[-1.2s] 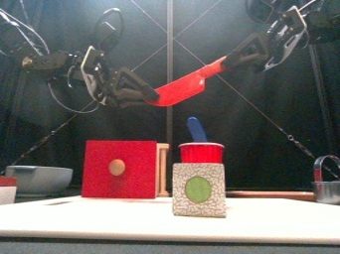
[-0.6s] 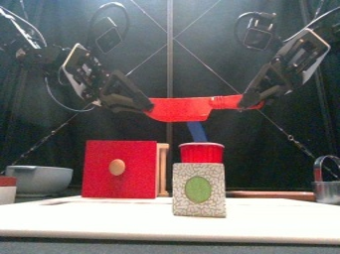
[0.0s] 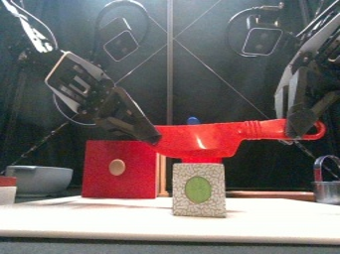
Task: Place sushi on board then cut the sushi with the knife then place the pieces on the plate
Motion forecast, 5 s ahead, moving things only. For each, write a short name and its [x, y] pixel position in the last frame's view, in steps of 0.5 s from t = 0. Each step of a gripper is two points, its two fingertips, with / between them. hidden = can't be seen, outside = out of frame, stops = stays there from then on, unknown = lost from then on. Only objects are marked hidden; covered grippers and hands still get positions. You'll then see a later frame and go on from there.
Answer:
red plastic knife: [228, 138] [236, 142] [233, 145] [230, 143] [228, 145] [228, 145] [228, 144] [229, 147] [231, 163] [232, 181] [229, 168]
robot's left gripper: [167, 141]/[163, 138] [172, 145]/[169, 143] [169, 152]/[167, 151] [167, 153]/[164, 152] [165, 154]/[162, 152] [166, 154]/[163, 152] [167, 145]/[164, 143] [166, 152]/[163, 150] [165, 169]/[162, 168] [163, 183]/[160, 183] [165, 170]/[162, 170]
robot's right gripper: [299, 120]/[295, 124] [312, 131]/[307, 134] [301, 132]/[297, 135] [299, 123]/[295, 126] [302, 130]/[298, 133] [306, 138]/[301, 140] [304, 127]/[300, 130] [300, 133]/[296, 136] [310, 170]/[306, 171] [302, 185]/[298, 186] [295, 178]/[291, 179]

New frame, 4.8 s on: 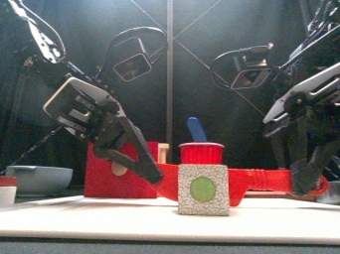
red plastic knife: [231, 183] [225, 147] [226, 136] [232, 142] [233, 147] [233, 152] [234, 183] [235, 165] [236, 146] [236, 144] [234, 181]
robot's left gripper: [165, 178]/[162, 178] [165, 138]/[162, 135] [163, 141]/[159, 137] [165, 153]/[161, 151] [163, 148]/[159, 144] [159, 162]/[155, 159] [152, 193]/[147, 193] [157, 140]/[154, 136] [152, 153]/[147, 147] [146, 157]/[141, 150] [137, 195]/[131, 193]
robot's right gripper: [299, 186]/[295, 187] [283, 138]/[280, 139] [309, 134]/[309, 134] [314, 139]/[314, 140] [319, 141]/[318, 141] [320, 151]/[320, 152] [328, 184]/[328, 184] [321, 140]/[321, 140] [324, 128]/[324, 128] [334, 144]/[334, 144] [335, 174]/[335, 174]

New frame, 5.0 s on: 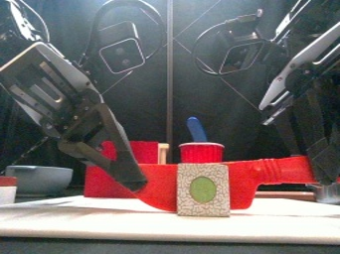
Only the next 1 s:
red plastic knife: [234, 181] [220, 123] [263, 139]
robot's left gripper: [137, 195]/[131, 193] [150, 119]/[144, 112] [170, 91]/[166, 72]
robot's right gripper: [335, 174]/[335, 174] [313, 126]/[313, 126] [321, 125]/[321, 125]

